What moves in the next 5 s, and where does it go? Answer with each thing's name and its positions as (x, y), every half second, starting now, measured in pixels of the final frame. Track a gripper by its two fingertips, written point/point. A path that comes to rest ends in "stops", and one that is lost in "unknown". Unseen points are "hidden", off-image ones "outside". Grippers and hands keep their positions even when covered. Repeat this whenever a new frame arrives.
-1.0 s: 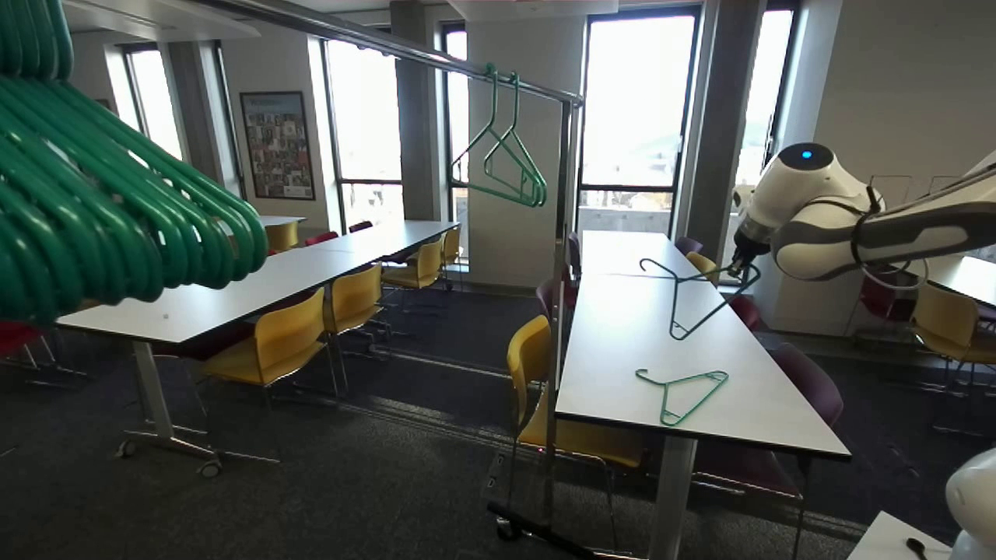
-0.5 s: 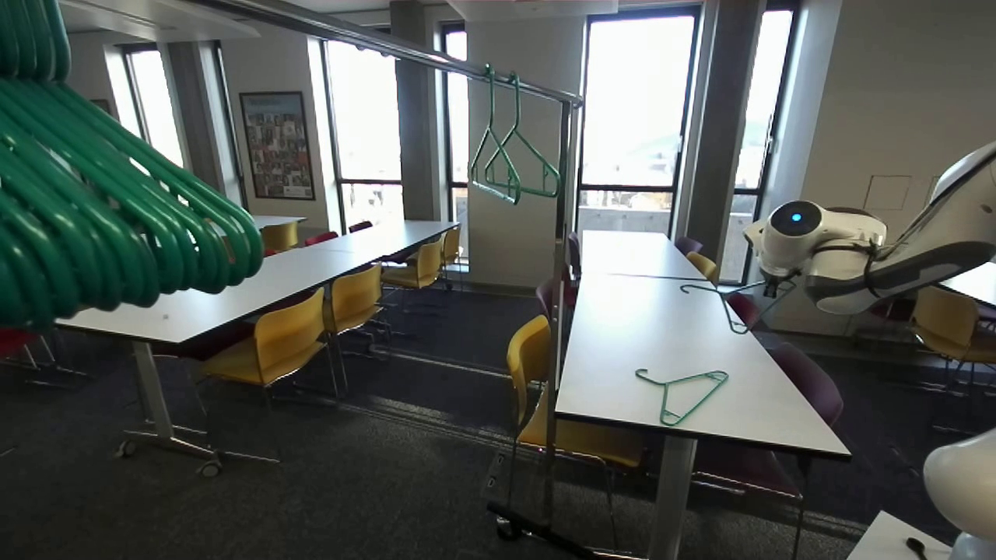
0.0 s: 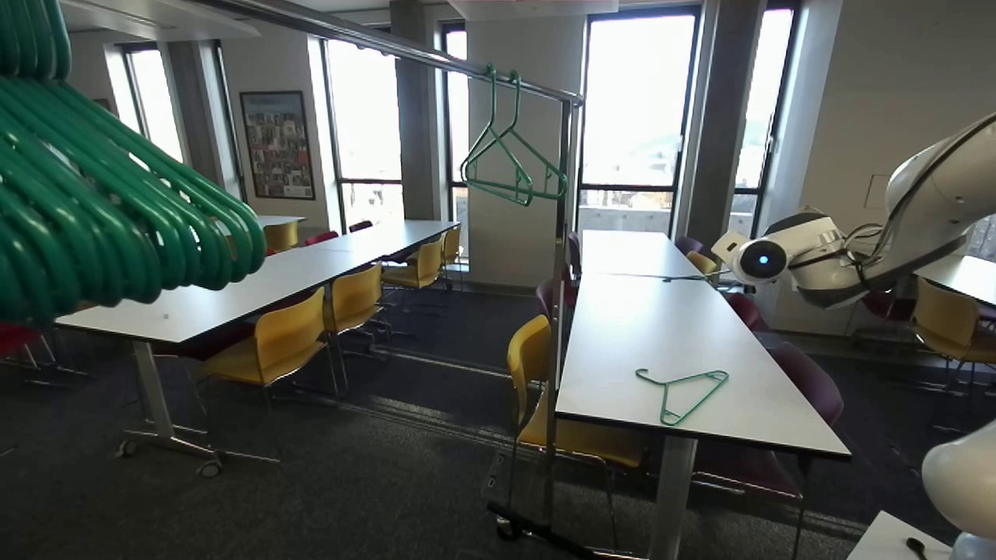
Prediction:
green plastic hanger: (714, 278) (696, 292) (699, 310) (695, 321) (688, 331) (684, 335) (683, 336) (688, 352) (693, 373) (694, 385) (696, 389)
gripper: (744, 268)/(744, 271) (716, 287)/(715, 290) (721, 305)/(720, 308) (722, 317)/(722, 320) (707, 327)/(706, 330) (701, 336)/(700, 339) (699, 334)/(698, 337) (702, 350)/(702, 353) (707, 365)/(707, 376) (702, 382)/(699, 408) (689, 399)/(682, 424)

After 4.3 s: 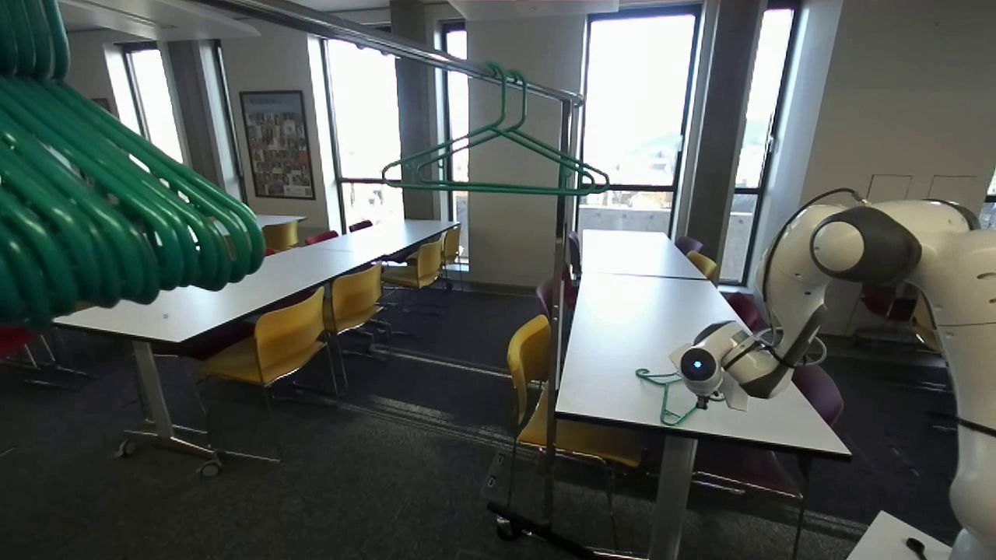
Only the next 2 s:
gripper: (705, 376)/(703, 398) (694, 390)/(687, 417) (688, 424)/(679, 447) (697, 384)/(684, 406) (684, 380)/(676, 398)

